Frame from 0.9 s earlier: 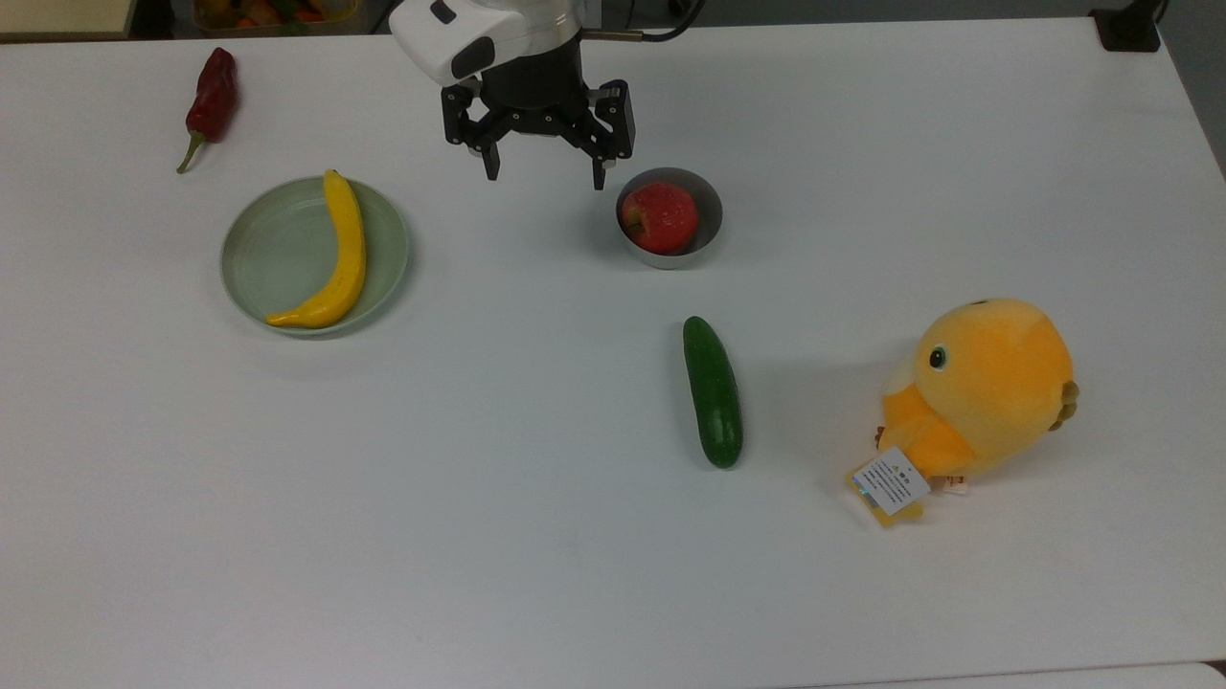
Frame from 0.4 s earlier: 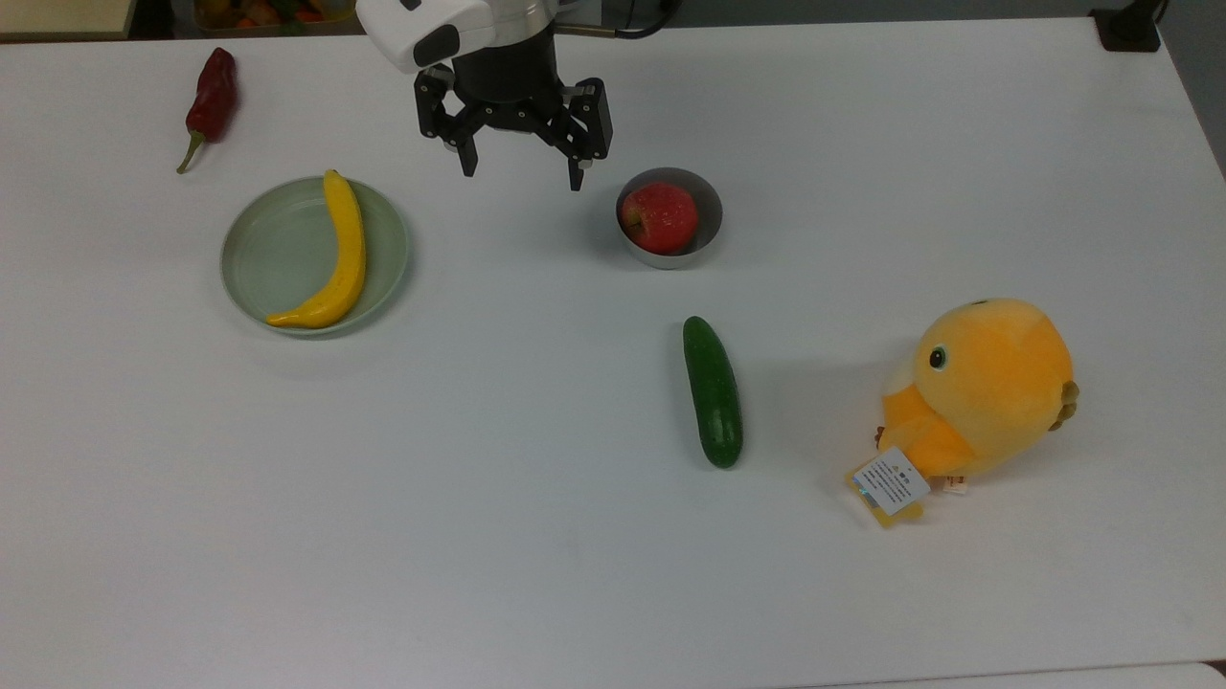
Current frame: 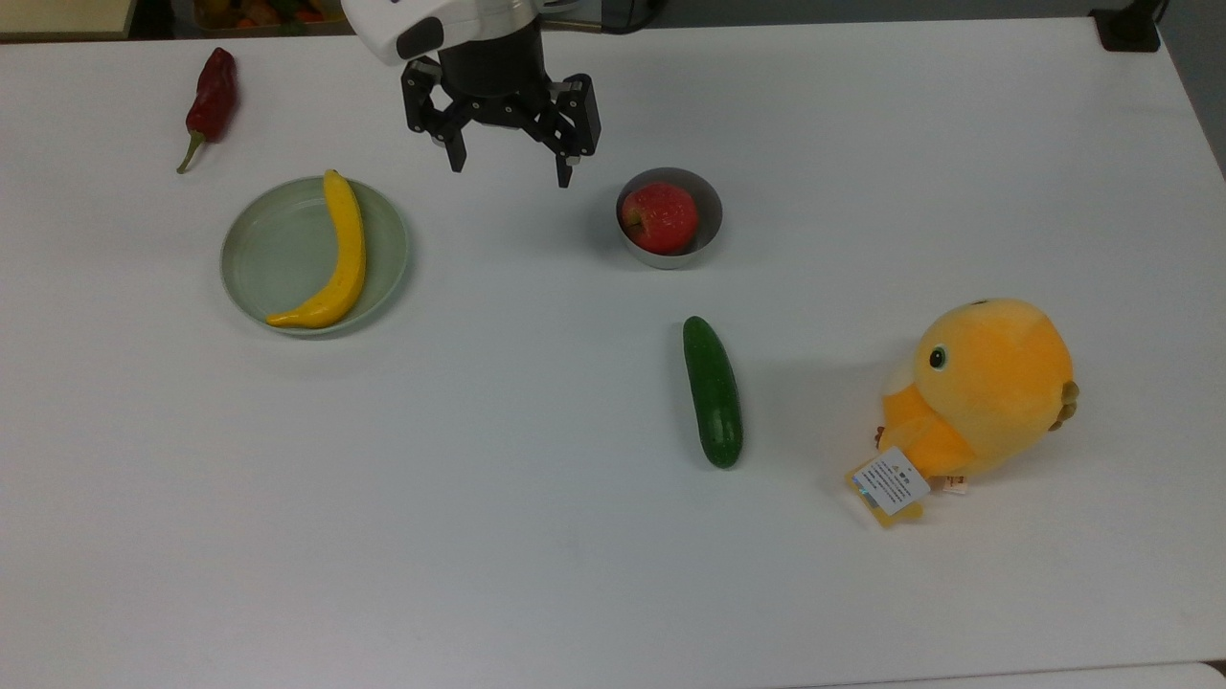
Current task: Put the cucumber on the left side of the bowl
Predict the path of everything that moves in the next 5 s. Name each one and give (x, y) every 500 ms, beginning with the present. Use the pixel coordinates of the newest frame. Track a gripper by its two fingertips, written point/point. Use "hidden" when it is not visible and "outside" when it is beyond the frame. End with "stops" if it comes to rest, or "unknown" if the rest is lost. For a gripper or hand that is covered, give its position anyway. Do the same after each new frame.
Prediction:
green cucumber: (713, 392) (713, 392) (713, 392) (713, 392) (713, 392) (713, 392) (698, 398) (678, 379) (669, 294) (674, 225) (728, 192)
gripper: (462, 165)/(559, 180) (477, 169)/(571, 182) (574, 293)/(666, 302) (651, 336)/(742, 345) (663, 352)/(750, 360) (662, 374)/(743, 381) (676, 387)/(718, 391) (641, 376)/(688, 382) (618, 291)/(667, 296) (647, 202)/(694, 201) (709, 172)/(751, 165)

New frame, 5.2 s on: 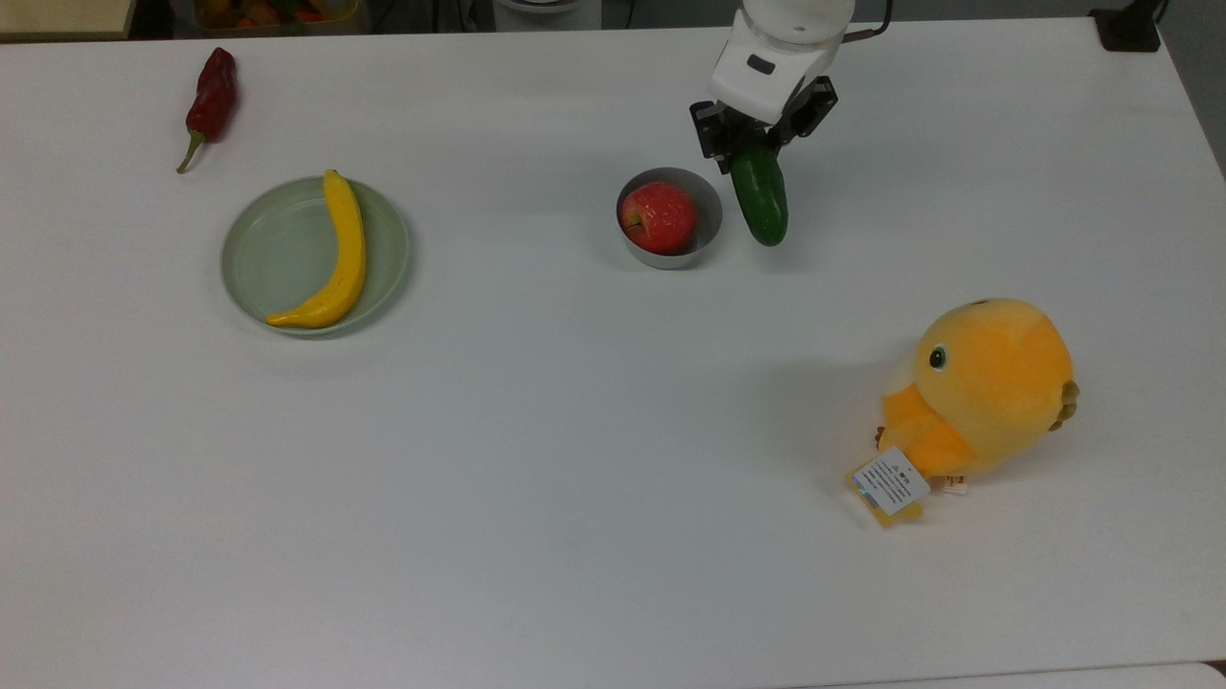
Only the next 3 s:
green cucumber: (755, 182) (781, 206) (778, 209) (770, 222) stops
gripper: (728, 166)/(769, 158) (761, 192)/(803, 191) (758, 190)/(799, 190) (742, 184)/(813, 185) (737, 171)/(817, 173) (637, 145)/(730, 153) (574, 147)/(666, 163)

